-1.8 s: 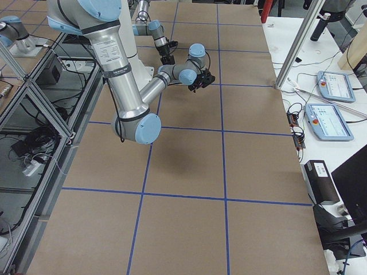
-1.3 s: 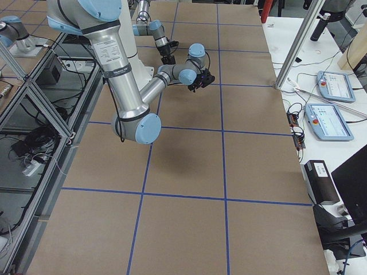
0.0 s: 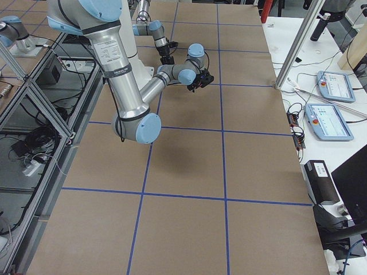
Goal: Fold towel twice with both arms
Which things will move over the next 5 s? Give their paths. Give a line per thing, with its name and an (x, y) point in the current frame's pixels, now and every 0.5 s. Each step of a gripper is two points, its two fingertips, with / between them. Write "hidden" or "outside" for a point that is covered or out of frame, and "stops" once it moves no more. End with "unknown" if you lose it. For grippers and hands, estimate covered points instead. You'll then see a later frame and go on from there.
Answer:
robot's left gripper: (170, 72)/(173, 72) (170, 73)/(172, 73) (170, 73)/(172, 73) (169, 73)/(172, 73) (169, 74)/(171, 74) (170, 73)/(170, 73) (172, 72)/(172, 72) (182, 69)/(182, 69) (188, 67)/(188, 67) (195, 70)/(195, 70) (202, 72)/(202, 72)

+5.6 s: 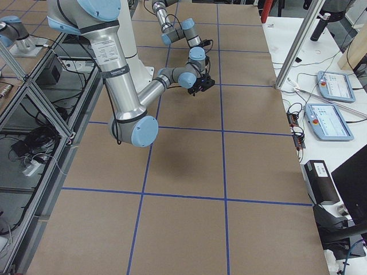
robot's left gripper: (206, 72)/(206, 72) (208, 74)/(208, 74) (213, 78)/(213, 78) (214, 77)/(222, 77) (213, 70)/(223, 69) (213, 59)/(223, 58) stops
robot's right gripper: (206, 88)/(194, 95) (205, 88)/(194, 95) (205, 88)/(194, 96) (205, 89)/(194, 96) (203, 85)/(192, 92) (205, 80)/(195, 87) (206, 80)/(197, 86) (204, 82)/(197, 87) stops

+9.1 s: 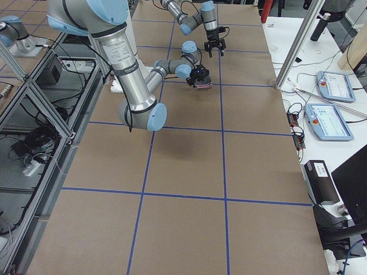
robot's right gripper: (203, 80)/(194, 87) (201, 79)/(192, 86) (201, 81)/(195, 85) (200, 83)/(196, 85) (197, 84)/(197, 84) stops

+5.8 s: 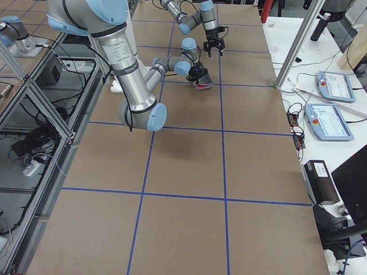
robot's left gripper: (211, 58)/(221, 56) (211, 57)/(221, 56) (211, 59)/(221, 58) (213, 62)/(223, 61) (208, 50)/(215, 52) (208, 29)/(207, 35) (211, 14)/(208, 20) (211, 6)/(208, 11) (209, 6)/(207, 10) (211, 1)/(209, 6) outside/(209, 4)
robot's right gripper: (197, 83)/(197, 83) (197, 85)/(197, 85) (200, 85)/(196, 88) (207, 85)/(197, 92) (215, 95)/(206, 104) (221, 115)/(214, 126) (217, 132)/(214, 146) (208, 143)/(208, 160) (207, 147)/(207, 164) (208, 155)/(210, 173) (209, 159)/(211, 177)

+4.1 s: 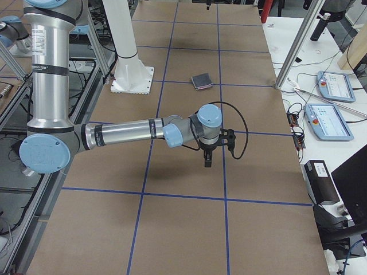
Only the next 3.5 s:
robot's left gripper: (209, 6)/(207, 10) (211, 1)/(209, 5) stops
robot's right gripper: (207, 148)/(208, 165) (209, 156)/(211, 174) (209, 159)/(211, 177) (209, 159)/(211, 177) stops

